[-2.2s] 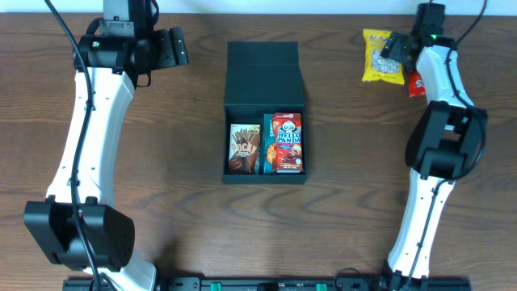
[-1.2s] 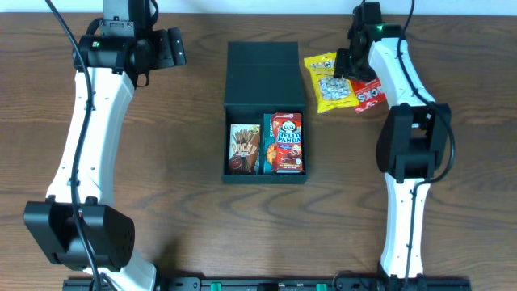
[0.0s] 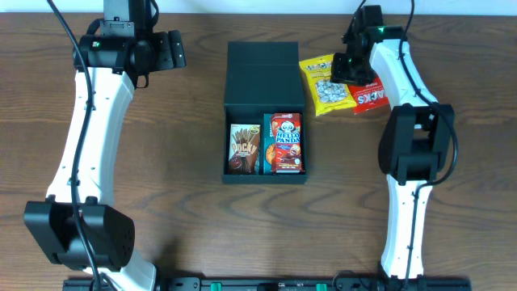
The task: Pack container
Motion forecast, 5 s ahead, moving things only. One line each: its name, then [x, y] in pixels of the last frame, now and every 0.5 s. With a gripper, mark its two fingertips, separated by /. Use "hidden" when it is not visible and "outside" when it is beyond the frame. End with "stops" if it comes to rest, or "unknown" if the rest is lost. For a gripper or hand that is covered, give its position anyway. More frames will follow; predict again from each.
yellow Hacks candy bag: [327, 84] [325, 84] [343, 32] [278, 81] [251, 109] [249, 122] [248, 135] [248, 138] stops
robot's left gripper: [136, 55]/[178, 51] [135, 55]/[177, 50] [135, 55]/[176, 50] [116, 57]/[158, 49] [103, 59]/[144, 49] [103, 60]/[144, 49] [105, 60]/[146, 49] stops
robot's right gripper: [333, 80]/[344, 82] [335, 78]/[335, 78] [339, 28]/[339, 28] [270, 80]/[270, 80] [245, 116]/[245, 116] [253, 136]/[253, 136] [251, 133]/[254, 134] [257, 125]/[257, 125] [263, 94]/[265, 94] [376, 44]/[407, 52] [371, 65]/[395, 77]

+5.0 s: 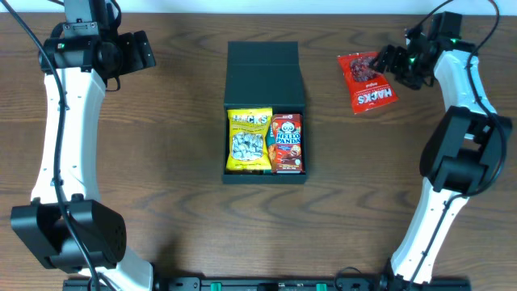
red Hacks candy bag: [367, 82] [361, 79] [345, 71] [316, 57] [255, 102] [248, 117] [245, 130] [250, 136] [254, 138] stops
robot's right gripper: [371, 65]/[395, 77] [368, 75]/[375, 79] [356, 67]/[356, 67] [317, 40]/[317, 40] [260, 101]/[260, 101] [249, 125]/[249, 125] [262, 126]/[262, 126] [259, 134]/[270, 141] [260, 103]/[287, 122] [264, 108]/[264, 108] [259, 142]/[259, 142]

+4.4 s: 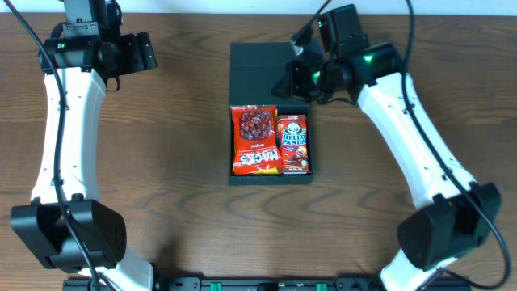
dark green box with hinged lid: [270, 115] [270, 115] [270, 115] [270, 115] [270, 115] [270, 115] [270, 115] [270, 114] [270, 111] [270, 100] [270, 110]
robot's left gripper: [108, 61]/[149, 54] [108, 62]/[149, 54] [108, 62]/[149, 54] [113, 60]/[154, 52] [162, 57]/[163, 57] [208, 81]/[209, 80] [224, 93]/[225, 92] [231, 95]/[231, 94] [236, 85]/[236, 85] [236, 72]/[237, 71] [237, 57]/[237, 57]
robot's right gripper: [270, 95]/[270, 95] [258, 142]/[258, 142] [267, 151]/[267, 151] [267, 156]/[267, 156] [319, 52]/[319, 52] [321, 83]/[321, 83] [306, 94]/[306, 94] [299, 100]/[299, 100] [295, 89]/[295, 89] [294, 85]/[294, 85] [296, 71]/[296, 71]

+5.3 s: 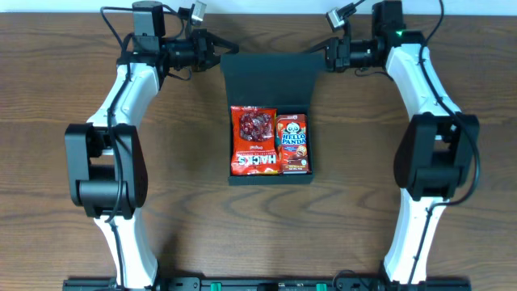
dark green box with hinged lid: [271, 118] [272, 145] [271, 151] [271, 150] [271, 150] [271, 149] stops
robot's left gripper: [238, 48]/[238, 48] [245, 71]/[245, 71] [243, 85]/[243, 85] [243, 107]/[244, 108] [260, 131]/[260, 131] [285, 149]/[285, 149] [286, 155]/[287, 155] [286, 155]/[287, 156] [285, 160]/[285, 161] [247, 112]/[248, 112] [182, 160]/[183, 160]
robot's right gripper: [299, 56]/[299, 56] [300, 65]/[300, 65] [318, 86]/[318, 86] [334, 105]/[334, 105] [318, 171]/[318, 171] [310, 208]/[310, 208] [307, 188]/[307, 188] [292, 189]/[292, 189] [288, 189]/[288, 189] [323, 167]/[323, 167] [363, 147]/[363, 147]

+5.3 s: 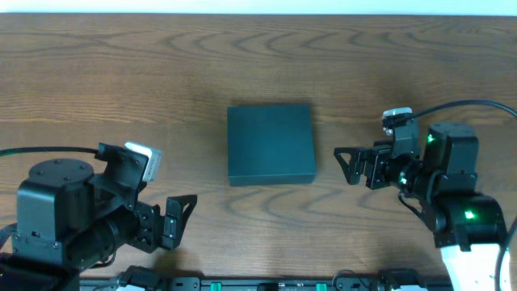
robot's left gripper: [149, 180]/[195, 198] [148, 184]/[195, 199] [82, 202]/[142, 208] [109, 202]/[155, 199] [125, 195]/[166, 193] stops
robot's right gripper: [335, 151]/[372, 144] [333, 151]/[368, 148] [333, 151]/[368, 148] [333, 151]/[368, 148] [333, 151]/[368, 148] [333, 151]/[368, 148] [333, 151]/[368, 148] [341, 148]/[380, 141] [356, 179]/[402, 159] [347, 191]/[388, 175] [345, 193]/[385, 176]

